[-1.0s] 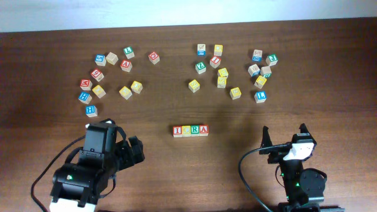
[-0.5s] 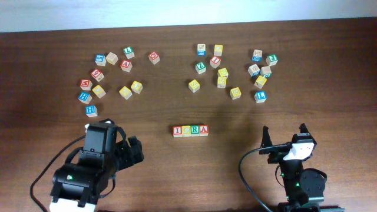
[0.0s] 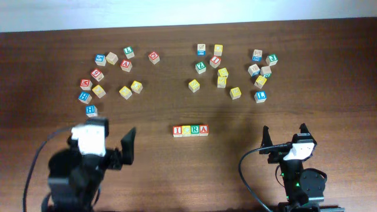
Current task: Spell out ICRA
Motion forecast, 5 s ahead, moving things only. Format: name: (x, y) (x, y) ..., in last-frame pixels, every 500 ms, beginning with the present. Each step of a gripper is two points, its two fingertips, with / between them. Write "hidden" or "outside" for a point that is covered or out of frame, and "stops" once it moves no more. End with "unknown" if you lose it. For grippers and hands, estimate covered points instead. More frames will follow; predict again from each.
robot's left gripper: (95, 127)/(130, 129) (94, 129)/(128, 131) (90, 131)/(124, 130) (85, 139)/(117, 133) stops

